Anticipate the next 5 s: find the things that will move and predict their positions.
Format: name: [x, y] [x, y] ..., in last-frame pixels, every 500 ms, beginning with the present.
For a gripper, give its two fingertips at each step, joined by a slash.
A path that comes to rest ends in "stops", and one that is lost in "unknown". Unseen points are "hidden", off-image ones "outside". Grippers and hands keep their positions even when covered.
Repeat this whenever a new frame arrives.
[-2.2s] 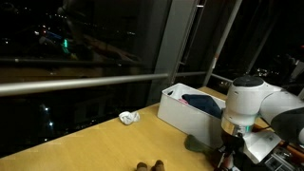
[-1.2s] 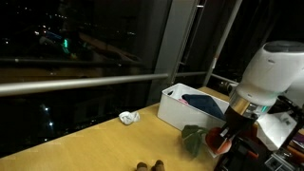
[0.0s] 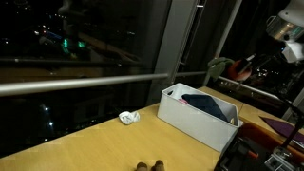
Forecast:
orange plush vegetable with green leaves: [230, 69] [222, 82] [214, 95] [209, 103] stops
white balled sock: [129, 117] [129, 117] [129, 117] [129, 117] [129, 117] [129, 117] [129, 117] [129, 117] [129, 117] [128, 118] [122, 116]
gripper: [241, 74]/[241, 74] [239, 62]/[234, 63] [228, 54]/[218, 56] [193, 59]/[182, 61] [167, 70]/[155, 73] [152, 87]/[141, 92] [143, 95]/[132, 101] [139, 103]/[129, 109] [135, 110]/[124, 118] [134, 116]/[126, 122] [123, 119]/[121, 120]

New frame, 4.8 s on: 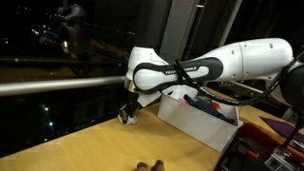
white balled sock: [127, 118] [117, 112] [131, 97] [150, 95] [170, 91] [193, 89] [218, 90] [217, 105] stops
gripper: [130, 119]/[125, 122] [118, 114]/[116, 114] [132, 97]/[131, 98] [151, 96]/[149, 97] [169, 91]/[167, 91] [201, 81]/[199, 82] [232, 64]/[229, 65] [237, 51]/[228, 51] [205, 63]/[192, 63] [175, 109]/[158, 117] [150, 147]/[128, 167]

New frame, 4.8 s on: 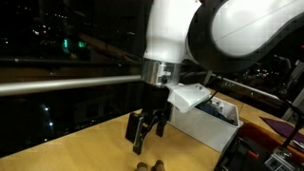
brown plush animal: [151, 169] [151, 169] [151, 169] [151, 169] hidden hidden [170, 146] [191, 104] [211, 80] [209, 93] [202, 105]
gripper: [159, 134]/[139, 149] [145, 154]/outside [152, 160]/outside outside outside outside [161, 139]/[160, 140] [189, 94]/[188, 94] [213, 68]/[212, 68] [213, 69]/[210, 69] [215, 67]/[208, 67]

